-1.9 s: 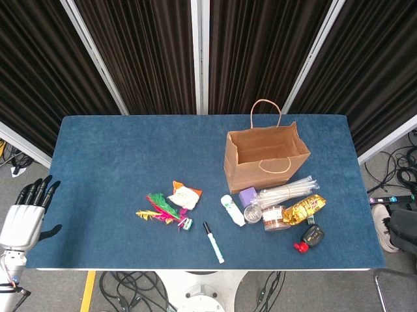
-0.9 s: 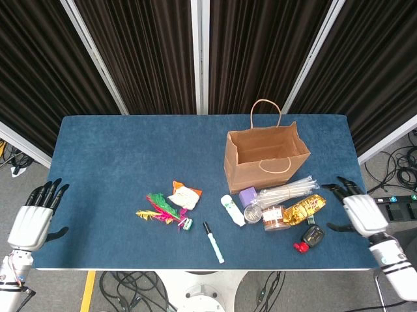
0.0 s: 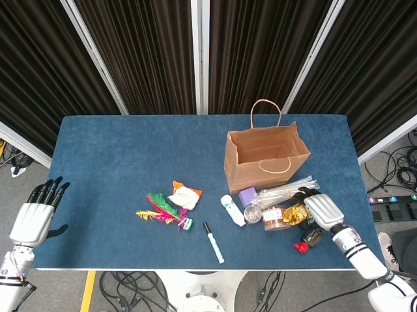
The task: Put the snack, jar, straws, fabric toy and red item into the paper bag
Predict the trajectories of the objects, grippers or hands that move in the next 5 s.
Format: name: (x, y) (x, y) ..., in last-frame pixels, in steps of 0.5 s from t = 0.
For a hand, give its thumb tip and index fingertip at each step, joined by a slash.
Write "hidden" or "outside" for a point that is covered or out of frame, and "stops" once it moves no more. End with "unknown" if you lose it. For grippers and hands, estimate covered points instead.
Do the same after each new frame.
gold foil snack packet: (302, 211) (309, 205) (306, 195) (278, 155) (258, 140) (254, 155) (256, 148) (267, 154) (269, 160) stops
left robot hand: (68, 226)/(70, 183) (72, 226)/(73, 183) (72, 227)/(74, 183) (66, 226)/(66, 182) (64, 225)/(64, 181) (64, 225)/(64, 182) (66, 224)/(65, 180) (67, 225)/(67, 182) (66, 227)/(66, 184) (63, 228)/(62, 185) (62, 228)/(61, 185)
right robot hand: (300, 224)/(295, 196) (306, 220)/(298, 196) (307, 218)/(293, 184) (276, 175)/(266, 141) (251, 156)/(246, 127) (251, 158)/(250, 113) (249, 157)/(245, 100) (289, 207)/(278, 170) (312, 230)/(301, 200) (303, 235)/(292, 204) (290, 234)/(280, 205)

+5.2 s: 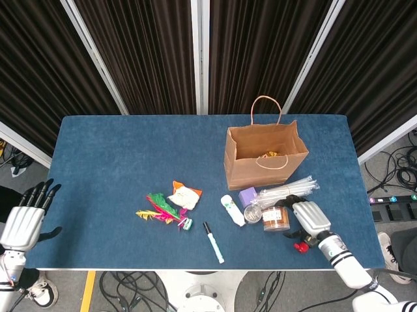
clear jar with orange-brown contents: (276, 218) (276, 220) (273, 217) (258, 197) (265, 146) (266, 133) (256, 146) (245, 155) stops
left robot hand: (61, 228)/(61, 185) (60, 229)/(58, 186) (61, 228)/(59, 185) (63, 226)/(62, 183) (66, 224)/(66, 181) (67, 222)/(68, 179) (68, 221)/(67, 178) (67, 221)/(67, 177) (70, 222)/(70, 178) stops
right robot hand: (284, 234)/(275, 205) (282, 233)/(276, 205) (278, 230)/(272, 204) (270, 217)/(259, 185) (274, 168)/(267, 133) (271, 152)/(267, 118) (269, 149)/(269, 110) (271, 136)/(279, 85) (310, 163)/(318, 121) (337, 214)/(337, 182) (309, 222)/(307, 182)

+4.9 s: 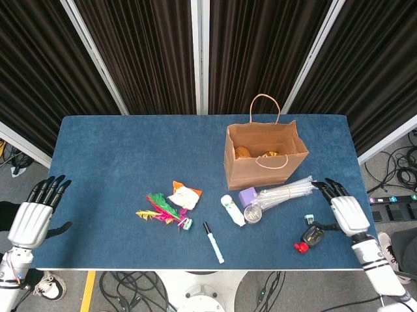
bundle of wrapped straws: (285, 192) (285, 192) (285, 193) (285, 195) (287, 199) (284, 205) (270, 191) (258, 154) (256, 135) (250, 140) (251, 151)
left robot hand: (72, 223)/(71, 180) (68, 223)/(68, 181) (64, 221)/(61, 178) (62, 220)/(58, 177) (62, 219)/(58, 177) (65, 220)/(62, 178) stops
right robot hand: (313, 223)/(311, 183) (294, 217)/(290, 180) (287, 216)/(282, 180) (283, 212)/(277, 184) (284, 209)/(280, 190) (284, 213)/(280, 193) (275, 200)/(270, 174) (266, 165)/(263, 135) (257, 144)/(265, 119) (248, 150)/(262, 115) (250, 146)/(258, 96)

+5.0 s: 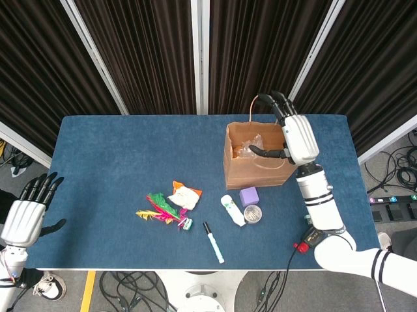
white and orange fabric toy: (185, 196) (185, 196) (185, 196) (185, 196) (185, 196) (184, 196) (180, 192) (165, 180) (202, 130) (262, 123) (274, 140)
left robot hand: (66, 220)/(64, 177) (68, 220)/(65, 177) (65, 221)/(59, 177) (58, 221)/(50, 178) (55, 223)/(45, 180) (53, 223)/(43, 181) (54, 224)/(45, 181) (59, 224)/(51, 180) (65, 224)/(61, 181) (71, 225)/(69, 183) (72, 226)/(71, 183)
right robot hand: (250, 146)/(258, 96) (236, 181)/(234, 127) (216, 205)/(198, 167) (200, 213)/(176, 183) (193, 211)/(170, 183) (191, 210)/(172, 184) (187, 202)/(172, 181) (175, 190)/(159, 169) (213, 148)/(202, 121) (267, 139)/(264, 112) (275, 144)/(277, 113)

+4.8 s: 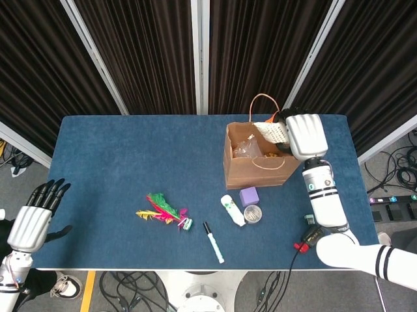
white and orange fabric toy: (273, 130) (274, 155) stops
right robot hand: (277, 144)/(277, 117) (272, 144)/(278, 107) (236, 162)/(226, 125) (273, 214)/(257, 185) (304, 243)/(284, 221) (317, 245)/(298, 224) (318, 250)/(300, 230) (317, 249)/(299, 230) (316, 249)/(299, 229) (314, 248)/(298, 229) (312, 246)/(297, 228)

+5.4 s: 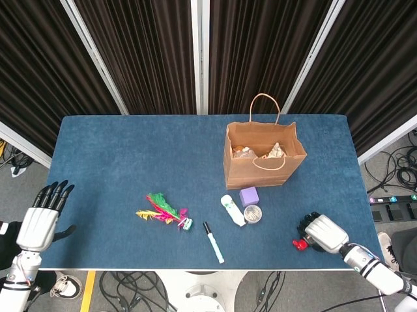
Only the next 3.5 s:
dark bottle with red cap: (310, 237) (309, 232) (299, 220) (274, 190) (281, 139) (279, 142) (270, 155) (270, 156)
left robot hand: (75, 226)/(74, 185) (75, 226)/(73, 185) (74, 225)/(71, 184) (72, 224)/(68, 183) (72, 224)/(68, 182) (71, 223)/(67, 181) stops
right robot hand: (311, 246)/(298, 228) (309, 241)/(296, 224) (298, 229)/(286, 212) (273, 199)/(259, 182) (280, 150)/(268, 129) (278, 149)/(269, 122) (275, 150)/(268, 110) (280, 159)/(274, 116)

